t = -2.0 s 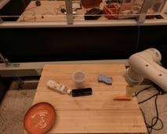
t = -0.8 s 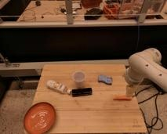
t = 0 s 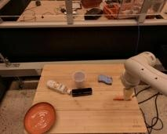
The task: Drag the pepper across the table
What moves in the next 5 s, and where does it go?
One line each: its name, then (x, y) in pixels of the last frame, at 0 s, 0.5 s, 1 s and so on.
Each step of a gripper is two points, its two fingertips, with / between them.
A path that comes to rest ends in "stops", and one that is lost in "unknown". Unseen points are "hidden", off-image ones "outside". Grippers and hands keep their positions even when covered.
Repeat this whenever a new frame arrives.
robot's right gripper: (127, 99)/(121, 80) (126, 100)/(119, 81) (124, 100)/(117, 82) (123, 101)/(115, 82) (122, 101)/(114, 83) (122, 101)/(113, 84) (122, 102)/(112, 84) (122, 102)/(112, 85) (122, 102)/(111, 86) (122, 102)/(111, 86) (121, 103)/(111, 87)

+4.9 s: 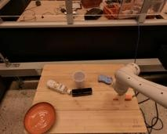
orange pepper: (123, 98) (123, 98) (123, 98) (123, 98) (123, 98) (123, 98) (123, 98) (121, 98) (119, 98) stops
robot's right gripper: (121, 103)/(111, 87) (122, 104)/(111, 88) (122, 105)/(112, 89) (124, 106)/(113, 91) (125, 107)/(114, 92) (125, 107)/(115, 93) (121, 104)/(117, 97) (118, 101)/(117, 100) (116, 102)/(115, 100) stops

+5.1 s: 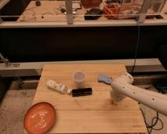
orange pepper: (117, 98) (117, 98) (117, 98) (117, 98) (117, 98) (117, 98) (116, 98) (115, 98) (113, 98) (110, 98) (110, 98)
robot's right gripper: (115, 102)/(114, 100) (114, 102)/(114, 100) (114, 102)/(114, 100) (114, 102)/(114, 100) (114, 102)/(114, 100) (114, 102)/(114, 100) (114, 102)/(113, 101) (112, 101)/(112, 100) (110, 102)/(109, 100) (109, 102)/(108, 101) (107, 102)/(106, 101)

